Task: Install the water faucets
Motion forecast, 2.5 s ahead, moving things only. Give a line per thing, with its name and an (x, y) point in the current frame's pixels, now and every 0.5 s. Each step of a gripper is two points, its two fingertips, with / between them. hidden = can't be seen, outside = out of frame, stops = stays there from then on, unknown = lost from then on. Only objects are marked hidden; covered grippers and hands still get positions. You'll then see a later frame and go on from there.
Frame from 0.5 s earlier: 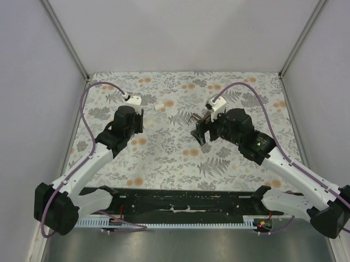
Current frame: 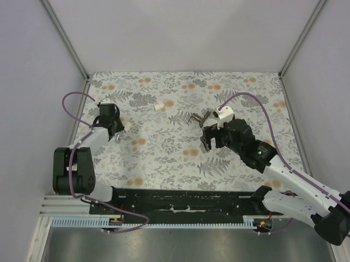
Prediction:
chrome faucet with white fitting: (122, 132) (127, 134) stops
left gripper: (122, 129)/(115, 133) (116, 103)/(104, 105) (122, 111)/(108, 115) (121, 118)/(106, 121) (107, 122)/(93, 128) (95, 125)/(80, 132)
right gripper: (208, 151)/(202, 139) (203, 148)/(199, 138) (201, 137)/(198, 128) (207, 127)/(205, 118) (231, 128)/(241, 130) (241, 129)/(252, 133)

